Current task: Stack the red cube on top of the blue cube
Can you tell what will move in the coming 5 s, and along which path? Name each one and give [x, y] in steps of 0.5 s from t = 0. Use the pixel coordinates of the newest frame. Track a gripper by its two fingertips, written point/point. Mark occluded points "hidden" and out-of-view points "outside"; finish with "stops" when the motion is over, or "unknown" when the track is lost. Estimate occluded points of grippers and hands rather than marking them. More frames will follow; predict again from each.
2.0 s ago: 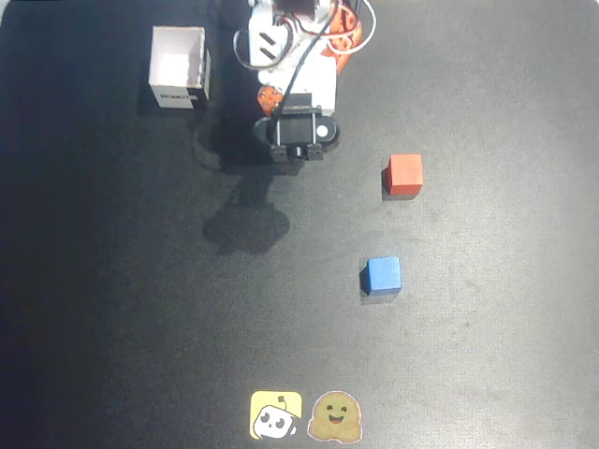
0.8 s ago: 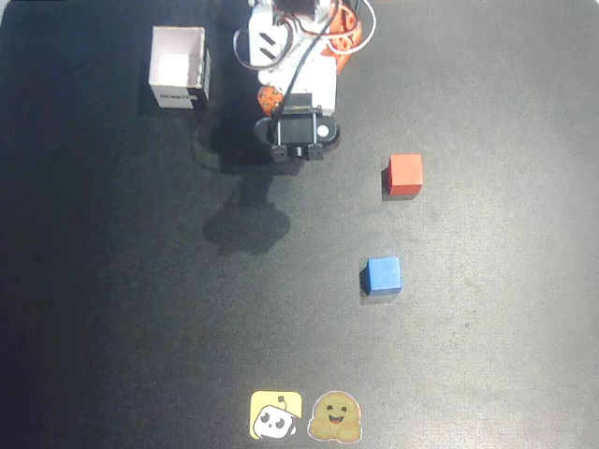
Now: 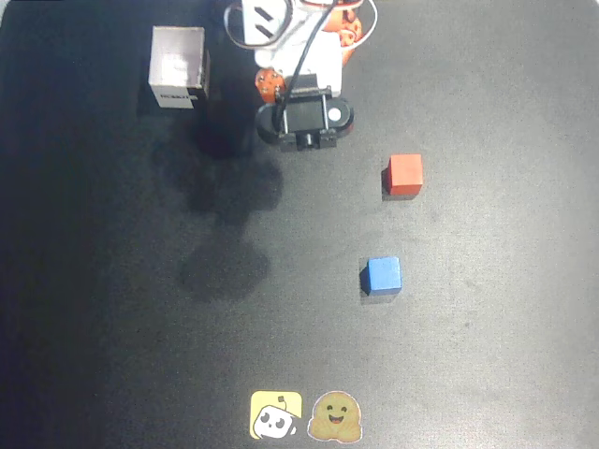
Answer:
gripper: [307, 142]/[307, 142] [310, 165]/[310, 165] [306, 154]/[306, 154] [314, 159]/[314, 159] [387, 179]/[387, 179] [428, 193]/[428, 193] [421, 219]/[421, 219] [407, 202]/[407, 202] [394, 147]/[394, 147] [412, 160]/[397, 163] [423, 167]/[401, 170]

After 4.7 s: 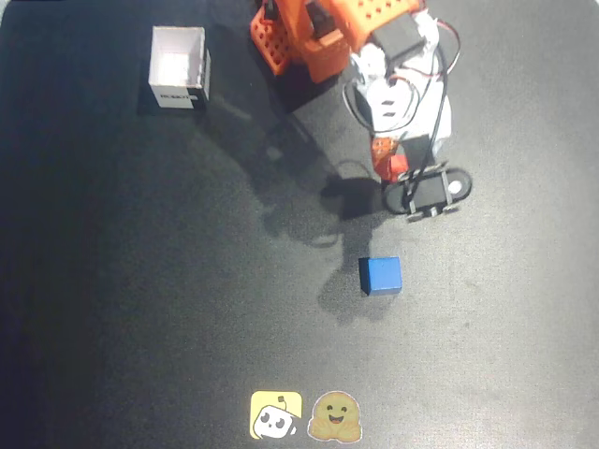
red cube: [405, 174] [405, 174] [408, 173] [406, 169] [398, 156] [395, 171] [391, 202] [387, 234] [387, 254] [385, 270] [384, 275]
gripper: [417, 166]/[397, 169] [424, 167]/[398, 169] [426, 174]/[400, 174] [422, 169]/[404, 169] [410, 158]/[391, 157] [409, 175]/[389, 175] [402, 207]/[381, 207] [403, 238]/[382, 237] [407, 259]/[386, 258] [404, 277]/[383, 276] [404, 283]/[384, 282]

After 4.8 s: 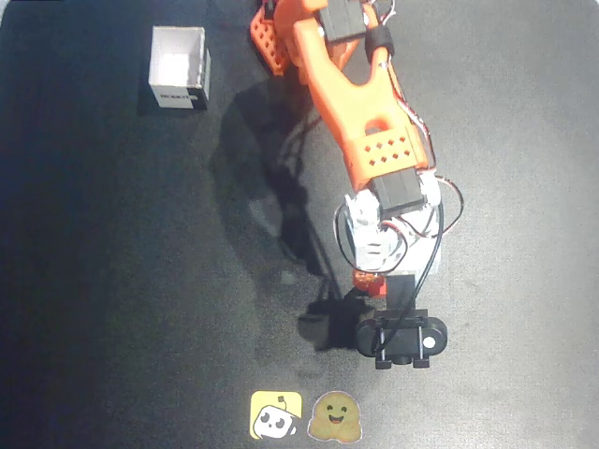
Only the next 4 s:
gripper: [404, 282]/[384, 281] [403, 282]/[383, 280] [401, 279]/[382, 277] [403, 277]/[383, 276] [406, 276]/[375, 274] [417, 281]/[377, 279] [384, 265]/[383, 265] [332, 195]/[332, 195] [316, 178]/[316, 178]

